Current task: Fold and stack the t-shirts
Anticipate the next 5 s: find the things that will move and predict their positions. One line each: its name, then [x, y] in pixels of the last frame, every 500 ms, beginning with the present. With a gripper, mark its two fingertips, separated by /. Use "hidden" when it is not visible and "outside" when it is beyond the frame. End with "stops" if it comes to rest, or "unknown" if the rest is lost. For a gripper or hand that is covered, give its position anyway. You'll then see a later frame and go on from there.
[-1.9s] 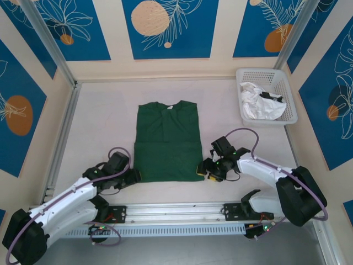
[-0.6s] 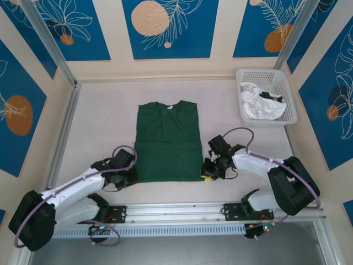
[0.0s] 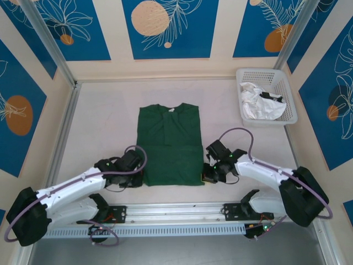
dark green t-shirt: [170, 146] [172, 151] [172, 149] [172, 141] [172, 135] [171, 136] [171, 142] [171, 154] [171, 160] [170, 160] [168, 159]
robot's left gripper: [140, 182]/[140, 182] [135, 189]/[135, 189] [138, 163]/[138, 163] [140, 133]/[140, 133] [140, 109]/[146, 106] [140, 102]/[151, 98] [156, 144]/[162, 144] [154, 171]/[161, 170] [145, 148]/[155, 146] [146, 142]/[152, 140] [136, 140]/[148, 135]
robot's right gripper: [204, 180]/[204, 180] [211, 190]/[211, 190] [208, 167]/[208, 167] [204, 137]/[204, 137] [203, 112]/[206, 116] [200, 110]/[206, 116] [186, 142]/[191, 145] [187, 169]/[193, 170] [197, 149]/[203, 150] [192, 137]/[196, 138] [201, 138]/[205, 139]

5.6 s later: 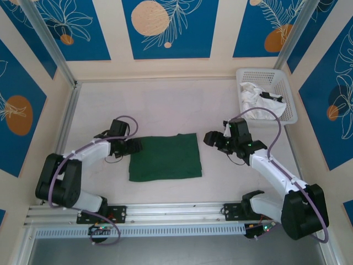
dark green t-shirt: [165, 158] [152, 142] [139, 127] [123, 113] [107, 104] [101, 102] stops
robot's left gripper: [125, 152]/[139, 147] [135, 143]/[136, 142] [122, 110]/[122, 110] [100, 98]/[100, 98] [84, 92]/[84, 92] [72, 88]/[84, 86] [86, 74]/[104, 70] [109, 102]/[130, 99] [91, 128]/[110, 123] [95, 130]/[114, 126] [104, 127]/[123, 127]
robot's right gripper: [206, 139]/[217, 143] [204, 140]/[213, 144] [208, 139]/[217, 145] [210, 138]/[219, 144] [210, 139]/[219, 145] [210, 139]/[219, 146] [215, 138]/[226, 145] [223, 128]/[242, 133] [226, 128]/[245, 129] [223, 127]/[242, 126] [218, 130]/[236, 127]

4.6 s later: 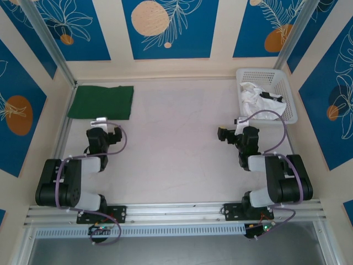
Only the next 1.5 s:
robot's left gripper: [97, 129]/[116, 127] [104, 127]/[123, 127] stops

